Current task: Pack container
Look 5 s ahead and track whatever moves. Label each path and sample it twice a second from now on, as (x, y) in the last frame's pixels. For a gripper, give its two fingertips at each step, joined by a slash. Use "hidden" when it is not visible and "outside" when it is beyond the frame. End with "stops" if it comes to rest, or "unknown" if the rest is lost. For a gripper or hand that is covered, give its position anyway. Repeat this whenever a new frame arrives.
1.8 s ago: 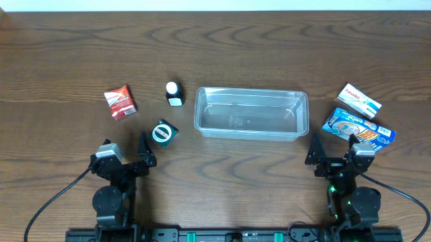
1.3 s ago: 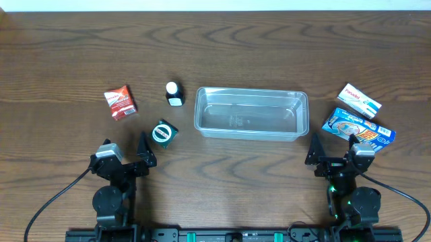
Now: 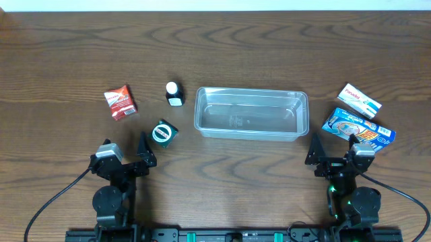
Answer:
blue medicine box: (358, 130) (358, 130) (358, 130) (358, 130) (358, 130) (358, 130) (357, 130) (356, 130) (355, 131) (338, 123) (312, 109)
robot's right gripper: (315, 135)/(348, 137) (314, 134)/(348, 134) (328, 112)/(369, 111) (309, 91)/(344, 92) (352, 98)/(379, 126) (365, 101)/(375, 135) (353, 116)/(360, 138) (352, 128)/(355, 134) (353, 131)/(353, 131) (362, 102)/(362, 102) (318, 95)/(318, 95)

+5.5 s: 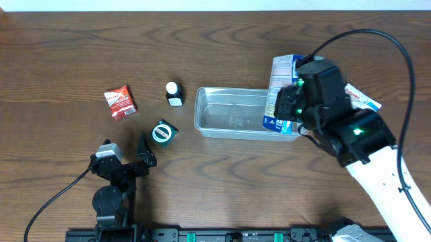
blue medicine box: (286, 95) (283, 92) (285, 99) (277, 114) (273, 112) (270, 109) (270, 109) (268, 109) (267, 112) (267, 114) (267, 108)
robot's right gripper: (281, 96)/(282, 96) (279, 92)/(279, 92) (286, 95)/(286, 95) (282, 113)/(282, 113) (274, 106)/(274, 106) (270, 107)/(270, 107) (271, 105)/(271, 105) (268, 107)/(268, 109) (265, 101)/(266, 113) (262, 107)/(263, 117) (273, 90)/(274, 101)

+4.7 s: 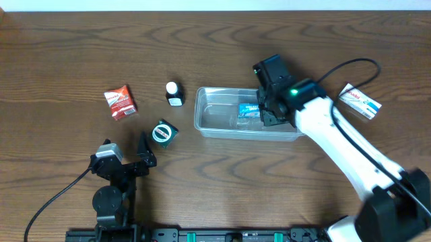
blue medicine box: (267, 111) (267, 106) (267, 104) (267, 104) (267, 104) (267, 104) (266, 106) (266, 107) (266, 110) (266, 118) (266, 120)
robot's right gripper: (264, 98)/(265, 109) (275, 92)/(276, 101) (271, 87)/(273, 95) (263, 74)/(276, 77) (259, 81)/(271, 80) (262, 84)/(274, 83) (263, 86)/(274, 85) (263, 92)/(272, 91) (264, 97)/(270, 97) (264, 98)/(272, 97) (263, 92)/(275, 91)

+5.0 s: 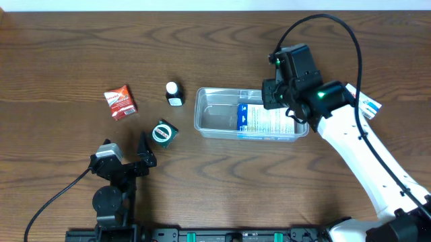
white Panadol box: (359, 101) (359, 101) (359, 101) (359, 101) (359, 101) (359, 101) (358, 103) (356, 103) (357, 99) (330, 79) (296, 84)
robot's right gripper: (263, 91)/(275, 90) (291, 87)/(306, 89) (354, 84)/(371, 95) (352, 75)/(375, 89) (352, 74)/(384, 85) (347, 94)/(379, 93) (341, 104)/(366, 104) (344, 104)/(359, 105) (346, 105)/(357, 107) (328, 72)/(340, 72) (277, 98)/(288, 90)

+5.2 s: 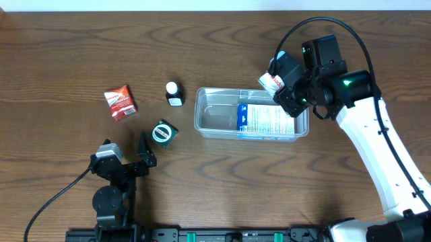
white Panadol box: (281, 91) (281, 90) (280, 88) (276, 96) (275, 101) (275, 103) (276, 104) (276, 105) (279, 109) (280, 112) (280, 112)
robot's right gripper: (276, 99)/(284, 92) (276, 97)/(284, 90) (276, 93)/(283, 87) (273, 100)/(279, 95) (271, 109)/(276, 104) (271, 109)/(276, 105) (271, 107)/(275, 103) (268, 113)/(283, 92) (266, 114)/(285, 91) (240, 114)/(261, 101) (222, 110)/(246, 103)

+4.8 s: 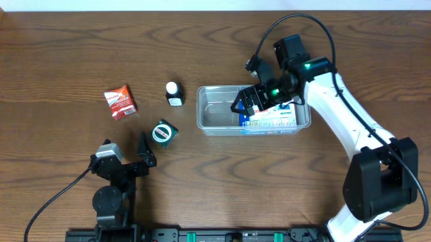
robot's left gripper: (108, 140)/(142, 134) (108, 140)/(142, 134) (108, 140)/(142, 134) (108, 140)/(142, 134) (108, 140)/(142, 134) (108, 140)/(142, 134) (108, 140)/(142, 134) (108, 140)/(142, 134) (108, 140)/(142, 134) (115, 142)/(148, 137) (101, 102)/(137, 95)
robot's right gripper: (231, 107)/(252, 100) (216, 109)/(239, 106) (222, 112)/(243, 112) (227, 111)/(240, 112) (239, 107)/(248, 107) (237, 106)/(255, 106) (230, 111)/(247, 109) (233, 89)/(257, 86) (336, 54)/(371, 70) (354, 54)/(388, 73) (354, 54)/(388, 73)

